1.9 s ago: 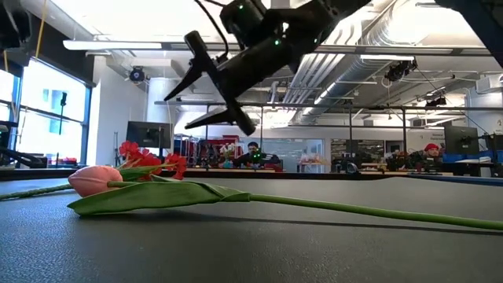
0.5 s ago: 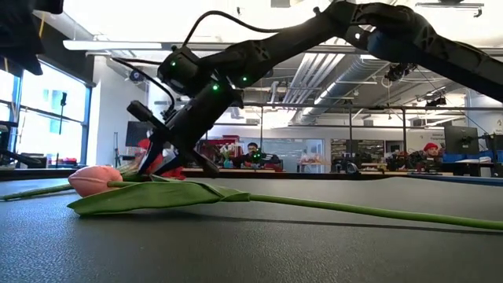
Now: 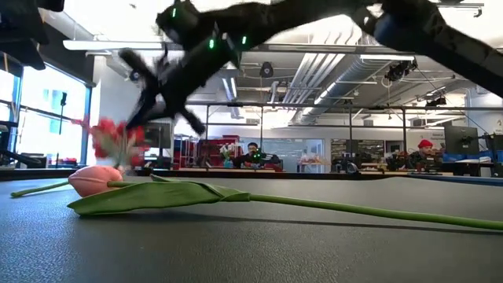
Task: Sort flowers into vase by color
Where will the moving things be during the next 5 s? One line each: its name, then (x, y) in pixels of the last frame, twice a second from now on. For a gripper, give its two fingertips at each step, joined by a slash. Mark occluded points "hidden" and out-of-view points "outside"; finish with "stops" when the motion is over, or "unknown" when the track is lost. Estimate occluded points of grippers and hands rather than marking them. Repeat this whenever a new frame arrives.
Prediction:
red flower sprig: (112, 147) (119, 57) (146, 8) hidden hidden hidden hidden hidden hidden hidden hidden
left gripper: (44, 68)/(49, 42) (83, 53)/(93, 23) (118, 9)/(114, 0) outside outside outside outside outside outside outside outside
right gripper: (126, 127)/(128, 129) (150, 28)/(152, 31) outside outside outside outside outside outside outside (229, 0)/(241, 16) (219, 0)/(232, 23)

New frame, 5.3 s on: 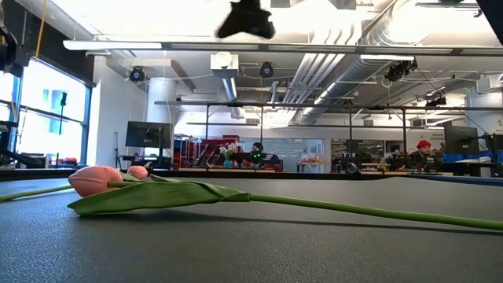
pink tulip with broad leaf: (216, 197) (216, 197) (216, 197) (216, 197) (216, 197) (222, 199) (240, 144) (203, 22) (147, 9) (135, 4) hidden
right gripper: (203, 0)/(217, 36) (193, 39)/(209, 84) (190, 40)/(204, 92) (187, 42)/(199, 101) (209, 153)/(228, 178) (218, 200)/(230, 200) (233, 143)/(238, 143) outside outside outside outside

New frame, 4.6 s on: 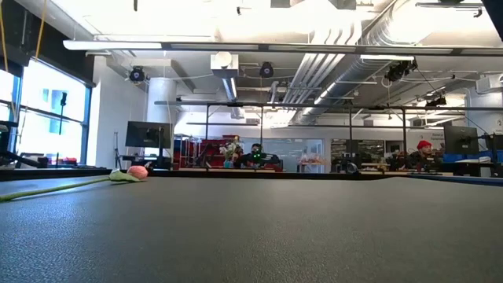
right gripper: outside outside outside outside outside outside outside outside (200, 0)/(216, 13) (190, 0)/(205, 8) (180, 0)/(195, 5)

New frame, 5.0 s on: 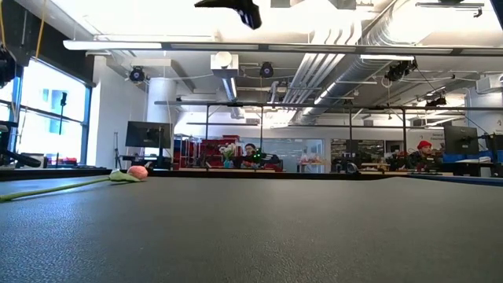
pink tulip: (96, 182) (96, 182) (96, 182) (96, 182) (96, 182) (96, 182) (119, 173) (149, 101) hidden hidden hidden
left gripper: outside outside (105, 22)/(98, 0) (108, 72)/(111, 58) (111, 122)/(124, 115) (114, 172)/(137, 173) (132, 174)/(140, 175) (155, 101)/(159, 100) outside outside outside
right gripper: (180, 0)/(195, 5) (186, 0)/(204, 33) (190, 1)/(207, 34) (212, 21)/(227, 50) (234, 42)/(247, 65) (256, 62)/(266, 81) (261, 68)/(270, 85) (255, 68)/(268, 85) (246, 58)/(264, 76) (235, 45)/(260, 66) (233, 42)/(258, 63)

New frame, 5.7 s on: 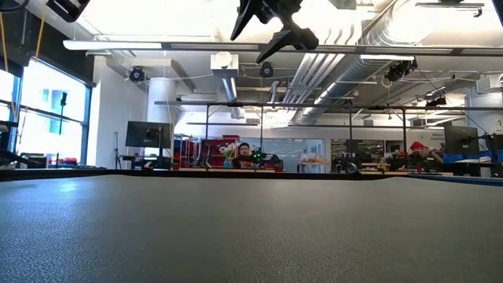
right gripper: (231, 40)/(256, 63) (232, 41)/(257, 64) (235, 44)/(259, 66) (235, 44)/(259, 66) (235, 41)/(259, 64) (236, 45)/(259, 67) (238, 51)/(260, 72) (241, 54)/(263, 74) (254, 58)/(278, 76) (266, 53)/(292, 71) (278, 23)/(304, 40)

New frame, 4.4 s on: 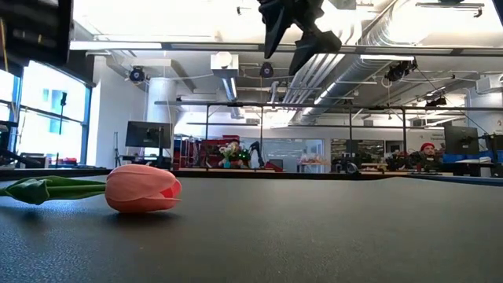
right gripper: (266, 58)/(291, 75) (273, 31)/(299, 49) (292, 0)/(317, 11) outside outside outside outside outside outside outside outside

